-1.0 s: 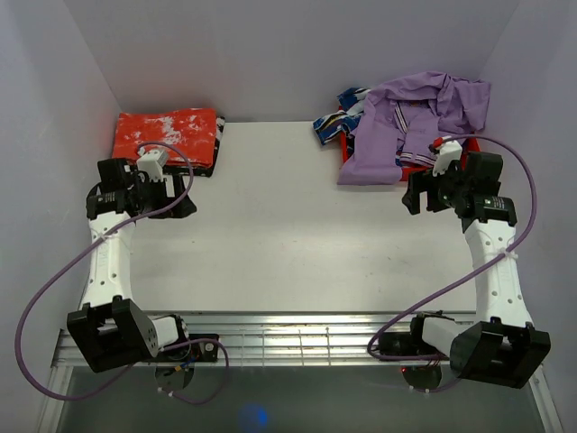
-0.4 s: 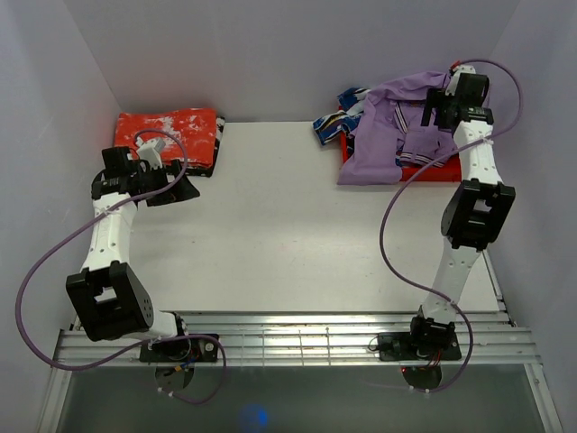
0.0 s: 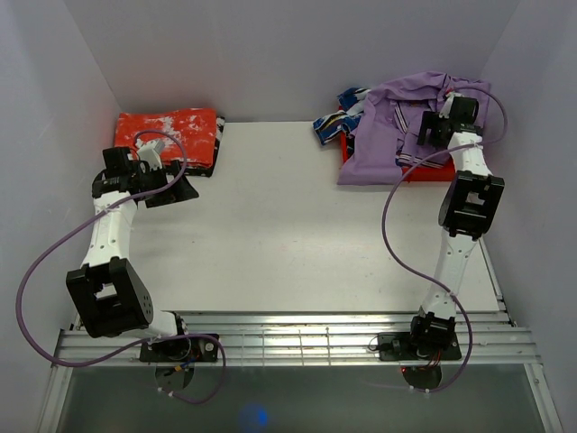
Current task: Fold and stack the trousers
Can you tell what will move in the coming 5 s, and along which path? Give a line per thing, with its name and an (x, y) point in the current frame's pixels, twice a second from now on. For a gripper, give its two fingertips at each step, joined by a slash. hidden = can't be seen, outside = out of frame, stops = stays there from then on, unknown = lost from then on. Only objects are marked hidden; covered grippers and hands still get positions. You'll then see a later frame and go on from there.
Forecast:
purple trousers: (410, 126) (400, 122) (377, 152) (405, 177) (401, 115) (393, 87) (356, 95) (345, 108) (319, 173) (294, 238) (294, 264)
robot's left gripper: (175, 199)/(198, 194) (174, 185)/(197, 183) (215, 162)/(233, 176) (292, 180)/(303, 202) (318, 165)/(332, 186) (376, 149)/(390, 175) (396, 129)/(415, 153) (354, 130)/(354, 130) (185, 66)/(185, 66) (188, 172)/(188, 172) (231, 235)/(231, 235)
robot's right gripper: (418, 141)/(442, 144) (428, 95)/(429, 95) (424, 96)/(425, 95) (448, 110)/(449, 109) (486, 8)/(488, 7) outside outside outside outside (419, 115)/(421, 115) (434, 254)/(445, 261)

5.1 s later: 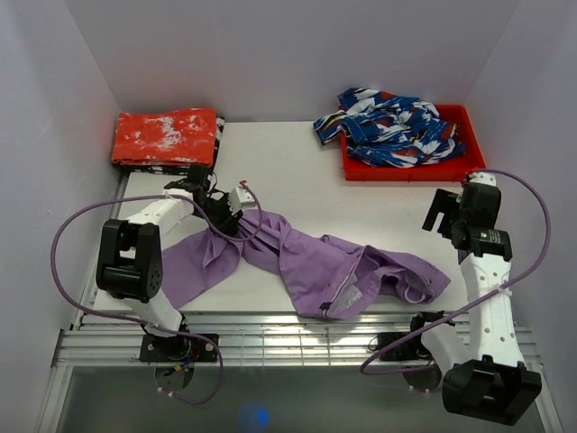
purple trousers: (296, 266) (302, 278) (294, 268) (291, 259) (288, 250) (287, 246) (285, 244) (296, 232) (309, 220) (302, 224) (302, 224)
robot's left gripper: (235, 229)/(237, 233) (236, 230)/(240, 237) (234, 215)/(234, 216) (231, 214)/(234, 214) (231, 213)/(234, 214) (231, 213)/(234, 214) (231, 214)/(234, 214) (225, 232)/(226, 233) (223, 226)/(224, 228) (216, 188)/(230, 203) (264, 218)/(268, 243)
robot's right gripper: (431, 221)/(465, 231) (363, 259)/(358, 222) (353, 289)/(347, 273) (346, 236)/(344, 219) (333, 295)/(333, 271) (319, 314)/(320, 291) (322, 296)/(322, 295) (347, 199)/(347, 198) (406, 152)/(407, 151) (410, 143)/(432, 126) (411, 255)/(428, 245)

